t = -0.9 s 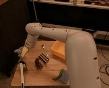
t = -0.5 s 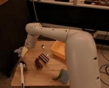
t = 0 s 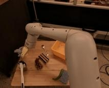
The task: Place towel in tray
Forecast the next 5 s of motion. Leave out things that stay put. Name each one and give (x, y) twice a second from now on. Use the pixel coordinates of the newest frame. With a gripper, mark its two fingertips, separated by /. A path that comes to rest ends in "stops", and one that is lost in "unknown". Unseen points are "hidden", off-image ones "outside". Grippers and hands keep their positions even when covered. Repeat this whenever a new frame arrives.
robot's right gripper: (22, 57)/(32, 50) (22, 57)/(32, 50) (22, 57)/(32, 50) (24, 56)/(33, 49) (27, 51)/(36, 46) (27, 50)/(36, 45) (26, 49)/(35, 45) (22, 47)/(32, 43) (21, 47)/(30, 44) (20, 48)/(30, 44) (18, 49)/(29, 45)

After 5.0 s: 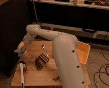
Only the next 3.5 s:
small gray-blue towel: (21, 51) (21, 52) (24, 51) (32, 47) (40, 44) (50, 43) (61, 48) (62, 52)
robot's right gripper: (18, 49)/(29, 45) (20, 50)/(26, 48) (22, 48)/(23, 47) (28, 42)/(29, 42) (41, 40)/(42, 40) (53, 40)/(53, 40) (63, 45)/(64, 45) (63, 50)/(67, 51)

